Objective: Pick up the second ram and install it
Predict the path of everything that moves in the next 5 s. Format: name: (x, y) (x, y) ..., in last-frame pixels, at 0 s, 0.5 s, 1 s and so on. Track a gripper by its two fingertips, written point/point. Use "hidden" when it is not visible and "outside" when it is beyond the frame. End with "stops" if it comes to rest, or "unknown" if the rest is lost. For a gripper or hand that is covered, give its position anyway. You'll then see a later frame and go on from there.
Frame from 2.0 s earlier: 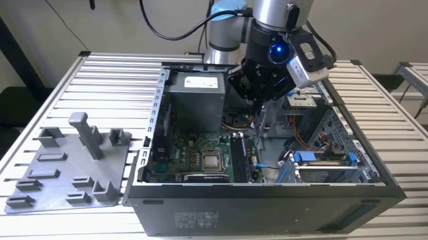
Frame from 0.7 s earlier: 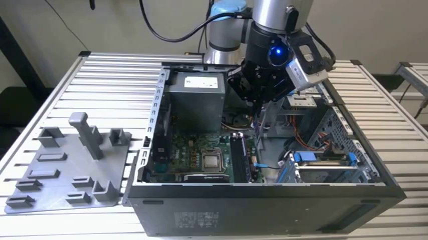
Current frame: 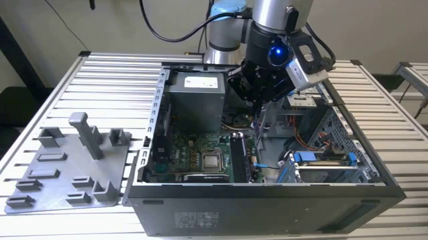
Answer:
RAM stick: (256, 126) (255, 128) (254, 131) (253, 133) (252, 136) (251, 139) (250, 141) (250, 142) (249, 143) (248, 145) (247, 147)
gripper: (255, 113)/(253, 113) (254, 114)/(252, 114) (253, 117)/(251, 117) (252, 120)/(250, 120) (251, 123)/(249, 123) (250, 126)/(248, 126) (250, 126)/(248, 126) (250, 126)/(248, 126) (249, 129)/(247, 129) (248, 132)/(246, 132) (247, 134)/(245, 134)

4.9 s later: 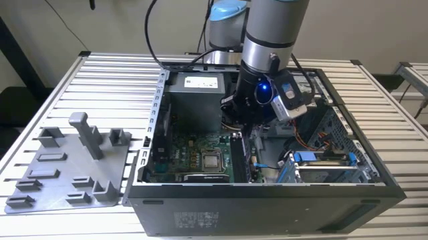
RAM stick: (247, 147) (246, 149) (245, 150) (245, 151) (243, 152) (242, 153) (242, 154) (242, 155) (241, 156) stops
gripper: (247, 134)/(245, 134) (246, 136)/(244, 136) (246, 137)/(244, 137) (245, 138)/(243, 138) (243, 140)/(241, 140) (242, 141)/(241, 141) (242, 141)/(240, 141) (242, 143)/(240, 143) (241, 145)/(239, 145) (241, 147)/(239, 147) (241, 149)/(239, 149)

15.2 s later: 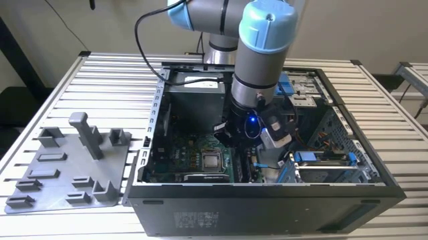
gripper: (241, 153)/(236, 153) (242, 148)/(237, 148) (243, 143)/(238, 144) stops

